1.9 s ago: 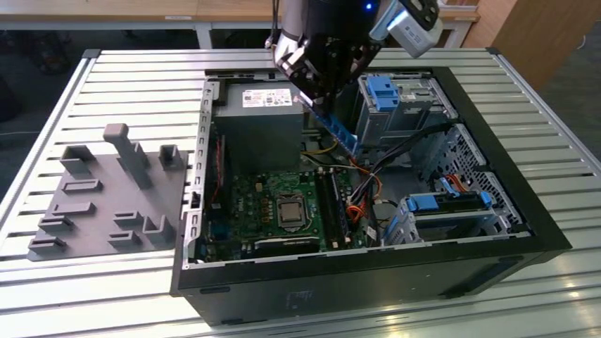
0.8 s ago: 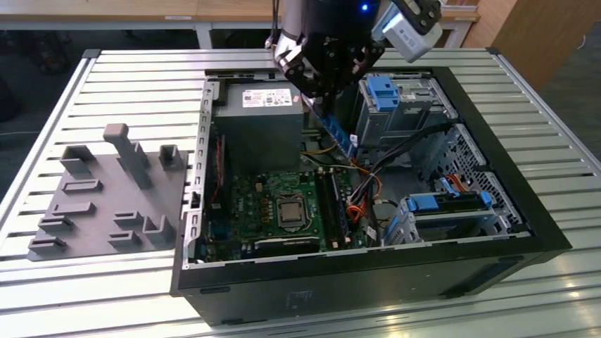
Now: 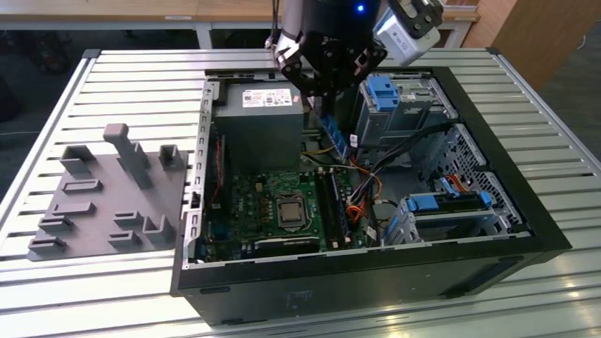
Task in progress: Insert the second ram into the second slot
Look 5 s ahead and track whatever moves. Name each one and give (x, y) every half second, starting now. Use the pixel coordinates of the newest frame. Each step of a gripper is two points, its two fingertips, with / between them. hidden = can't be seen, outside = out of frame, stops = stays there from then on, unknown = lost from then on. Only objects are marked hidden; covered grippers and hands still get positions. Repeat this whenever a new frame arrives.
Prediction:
blue RAM stick: (328, 120) (328, 121) (328, 122) (328, 125) (328, 127) (328, 130) (328, 132) (328, 135) (328, 137) (328, 140) (328, 142)
gripper: (327, 113)/(324, 114) (327, 114)/(325, 114) (328, 114)/(325, 114) (328, 115)/(325, 115) (328, 118)/(325, 118) (328, 120)/(325, 120) (328, 121)/(325, 121) (328, 123)/(325, 123) (328, 125)/(325, 126) (328, 129)/(325, 129) (328, 131)/(325, 131)

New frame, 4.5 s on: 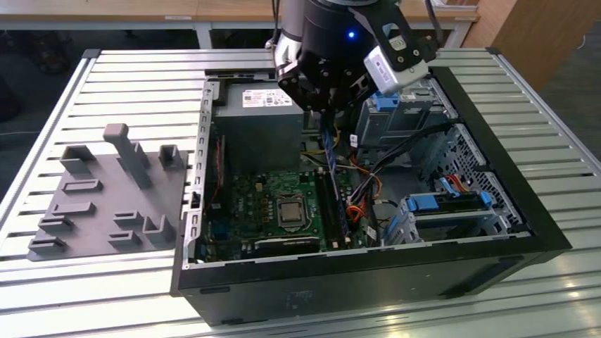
blue RAM stick: (328, 140) (328, 142) (329, 145) (329, 148) (329, 150) (330, 153) (330, 155) (330, 158) (330, 160) (331, 163) (331, 165)
gripper: (328, 129)/(325, 129) (328, 131)/(325, 131) (328, 134)/(325, 134) (329, 136)/(326, 136) (329, 138)/(327, 139) (330, 140)/(327, 141) (330, 142)/(327, 142) (329, 144)/(327, 145) (330, 146)/(327, 147) (330, 149)/(328, 149) (330, 152)/(328, 152)

